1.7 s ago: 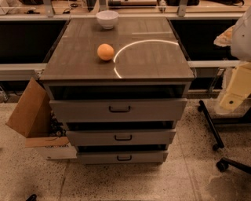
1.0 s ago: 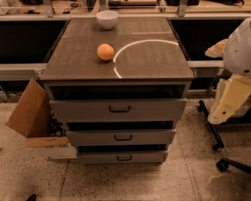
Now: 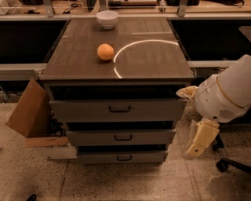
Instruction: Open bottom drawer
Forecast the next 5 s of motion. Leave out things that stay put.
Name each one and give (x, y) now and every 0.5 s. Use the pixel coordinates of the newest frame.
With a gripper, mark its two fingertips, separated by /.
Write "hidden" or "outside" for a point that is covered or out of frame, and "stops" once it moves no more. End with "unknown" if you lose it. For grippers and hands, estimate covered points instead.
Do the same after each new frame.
robot gripper: (177, 93)/(187, 157) (164, 112)/(176, 171) (158, 121)/(171, 177) (154, 128)/(168, 182) (146, 143)/(163, 192) (142, 157)/(159, 199) (140, 159)/(157, 199) (137, 160)/(152, 199) (135, 160)/(146, 199) (134, 160)/(145, 199) (135, 159)/(145, 196)

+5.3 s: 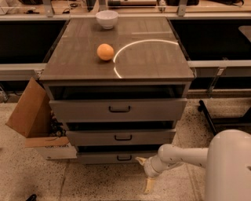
gray drawer with black handle: (122, 156) (122, 156) (122, 156) (122, 156) (122, 156) (122, 156) (122, 156) (122, 158) (122, 163) (122, 166) (122, 167)
robot gripper: (136, 158)/(146, 193) (136, 157)/(145, 191) (137, 155)/(146, 188) (138, 152)/(146, 184) (138, 150)/(146, 181) (139, 149)/(146, 179) (140, 148)/(146, 178) (141, 152)/(145, 175) (142, 161)/(143, 173) (143, 168)/(144, 177) (144, 167)/(145, 182)

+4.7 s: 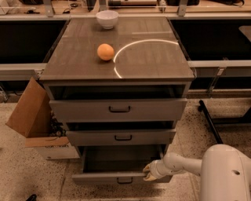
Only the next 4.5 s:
robot gripper: (144, 170)/(144, 179) (144, 165)/(146, 183) (144, 160)/(147, 188) (143, 158)/(148, 192) (143, 162)/(148, 193) (144, 169)/(147, 193) (145, 174)/(146, 190) (146, 174)/(148, 189) (149, 167)/(152, 190) (151, 159)/(157, 192)

